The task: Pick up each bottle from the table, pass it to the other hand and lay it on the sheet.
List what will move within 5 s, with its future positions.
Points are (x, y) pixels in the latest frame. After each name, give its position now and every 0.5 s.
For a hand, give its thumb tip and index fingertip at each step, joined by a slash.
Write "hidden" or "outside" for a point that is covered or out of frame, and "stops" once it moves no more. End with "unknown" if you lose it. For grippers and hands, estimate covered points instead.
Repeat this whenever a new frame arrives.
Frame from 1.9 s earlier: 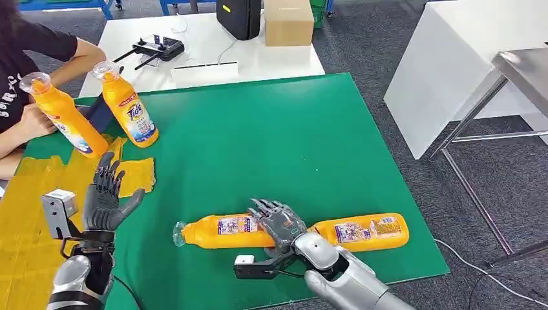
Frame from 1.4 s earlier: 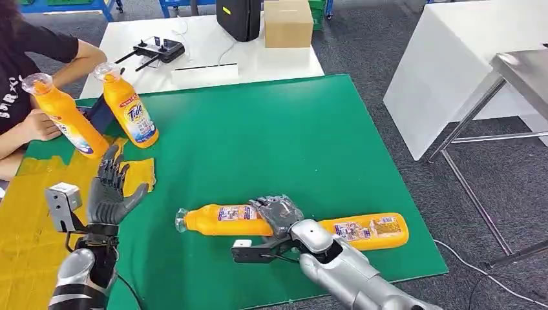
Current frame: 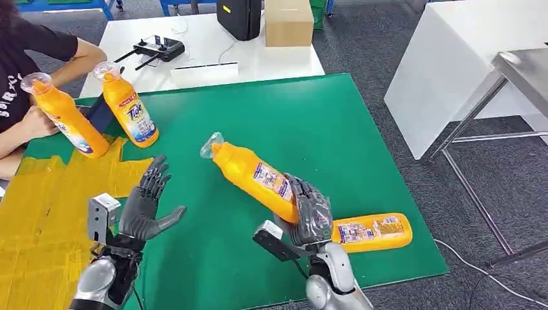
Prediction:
orange detergent bottle: (259, 181) (256, 170) (202, 183) (195, 187) (189, 191) (171, 185) (121, 167) (89, 178) (81, 195) (85, 192) (87, 191)
left robot hand: (185, 208)/(164, 157) (209, 213)/(198, 153) (200, 197)/(192, 137) (193, 196)/(186, 145) (186, 195)/(179, 153) (181, 194)/(174, 153) (139, 181)/(136, 140) (115, 187)/(119, 148) (113, 202)/(119, 162) (115, 203)/(120, 164) (141, 203)/(130, 152)
right robot hand: (278, 222)/(285, 176) (268, 212)/(283, 170) (228, 223)/(233, 176) (220, 225)/(225, 180) (212, 228)/(217, 183) (222, 232)/(240, 177) (264, 216)/(298, 161) (274, 213)/(312, 156) (273, 211)/(310, 153) (273, 209)/(309, 152) (274, 213)/(307, 157)

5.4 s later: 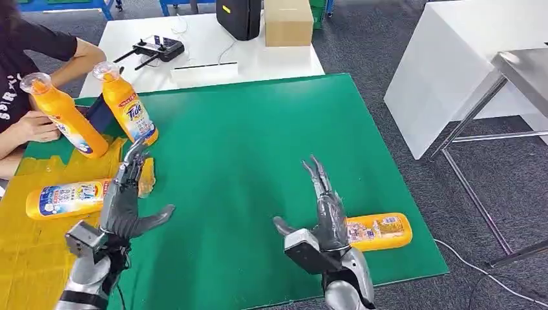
orange detergent bottle: (86, 197) (86, 200) (86, 200) (86, 200) (86, 200) (86, 200) (83, 201) (51, 206) (45, 175) (39, 144) (33, 113)
orange detergent bottle: (357, 234) (357, 234) (357, 234) (357, 234) (356, 230) (355, 223) (354, 220) (338, 214) (312, 202) (285, 189) (259, 176)
left robot hand: (173, 207)/(145, 138) (173, 231)/(146, 153) (176, 235)/(152, 165) (180, 232)/(155, 163) (182, 230)/(158, 163) (184, 229)/(161, 163) (184, 227)/(160, 160) (189, 227)/(168, 163) (203, 226)/(186, 163) (216, 225)/(205, 163) (230, 224)/(223, 164)
right robot hand: (276, 219)/(304, 163) (289, 246)/(293, 189) (345, 266)/(339, 214) (366, 260)/(360, 210) (375, 252)/(369, 207) (374, 244)/(369, 204) (373, 242)/(368, 202) (358, 237)/(354, 197) (325, 228)/(329, 189) (293, 218)/(303, 180) (260, 208)/(278, 172)
human hand: (48, 114)/(57, 128) (49, 113)/(58, 128) (49, 113)/(58, 127) (49, 114)/(58, 127) (42, 113)/(50, 126) (30, 110)/(37, 124) (53, 187)/(45, 210) (26, 184)/(21, 218) (32, 168)/(33, 196) (38, 153)/(46, 173) (45, 137)/(59, 150)

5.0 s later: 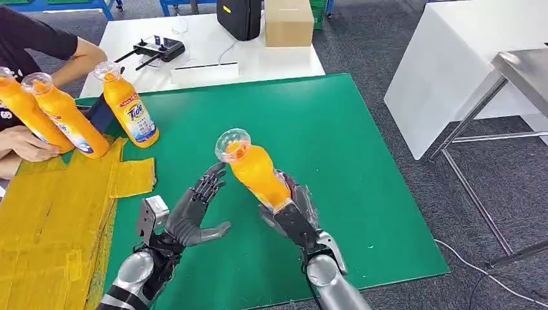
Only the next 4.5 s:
orange detergent bottle: (259, 176) (217, 196) (213, 194) (210, 193) (207, 191) (172, 191) (127, 193) (81, 197) (84, 198) (97, 182)
left robot hand: (230, 224)/(223, 164) (230, 220)/(224, 158) (230, 217)/(222, 164) (229, 214)/(220, 170) (229, 212)/(218, 176) (192, 209)/(186, 174) (145, 207)/(145, 173) (101, 211)/(103, 175) (104, 212)/(106, 174) (118, 197)/(119, 162)
right robot hand: (260, 208)/(278, 172) (235, 228)/(240, 188) (232, 227)/(237, 189) (228, 226)/(234, 189) (224, 224)/(231, 189) (246, 219)/(268, 176) (276, 209)/(313, 161) (293, 204)/(335, 154) stops
human hand: (45, 137)/(59, 150) (24, 118)/(20, 130) (29, 118)/(29, 131) (33, 118)/(37, 132) (38, 118)/(46, 133) stops

